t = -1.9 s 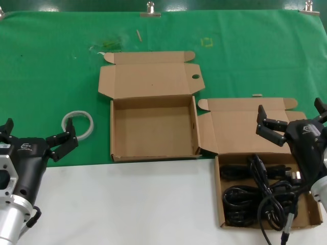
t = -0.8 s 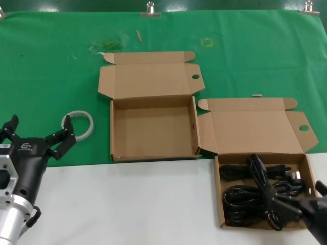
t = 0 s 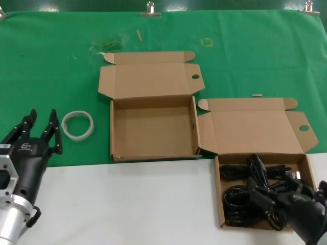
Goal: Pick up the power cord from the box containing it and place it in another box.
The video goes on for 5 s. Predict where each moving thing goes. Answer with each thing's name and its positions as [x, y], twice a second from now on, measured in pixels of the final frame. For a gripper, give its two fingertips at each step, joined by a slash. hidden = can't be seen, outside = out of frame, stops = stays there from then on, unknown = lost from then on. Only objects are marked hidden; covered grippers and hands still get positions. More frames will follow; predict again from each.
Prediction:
bundled black power cord: [267, 192] [267, 192] [268, 189] [256, 155] [189, 95] [156, 90] [144, 87] stops
robot's left gripper: [35, 108]/[58, 109] [44, 107]/[51, 107] stops
robot's right gripper: [249, 181]/[286, 180] [252, 179]/[273, 178] [260, 178]/[269, 178] [256, 141]/[262, 140] [169, 83]/[175, 80] [156, 91]/[163, 85] [179, 94]/[198, 81] [200, 95]/[239, 75] [159, 102]/[200, 87] [119, 104]/[160, 87] [122, 109]/[157, 91]

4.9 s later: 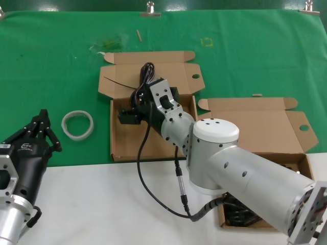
bundled black power cord: [143, 87] [143, 86] [143, 85] [146, 83] [155, 95] [165, 106] [170, 112] [170, 117] [170, 121] stops
robot's left gripper: [46, 107]/[49, 107] [46, 107]/[49, 107] [46, 107]/[49, 107] [46, 107]/[49, 107] [46, 107]/[49, 107] [46, 107]/[49, 107] [46, 107]/[49, 107] [46, 107]/[49, 107] [46, 107]/[49, 107] [45, 107]/[50, 107] [39, 107]/[55, 108]
robot's right gripper: [120, 108]/[157, 89] [127, 111]/[156, 95] [134, 105]/[149, 96] [139, 100]/[143, 97] [145, 101]/[148, 99] [162, 121]/[164, 119] [170, 134]/[173, 132] [163, 136]/[167, 132] [186, 97]/[206, 85] [203, 84]/[242, 65] [210, 84]/[260, 63]

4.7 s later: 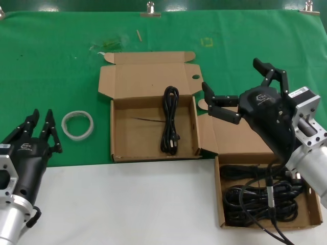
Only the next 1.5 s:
robot's left gripper: [43, 107]/[51, 107] [34, 108]/[59, 109] [24, 110]/[67, 112] [16, 113]/[72, 115]
robot's right gripper: [205, 84]/[249, 64] [214, 84]/[267, 64] [228, 86]/[281, 70] [243, 93]/[297, 82]

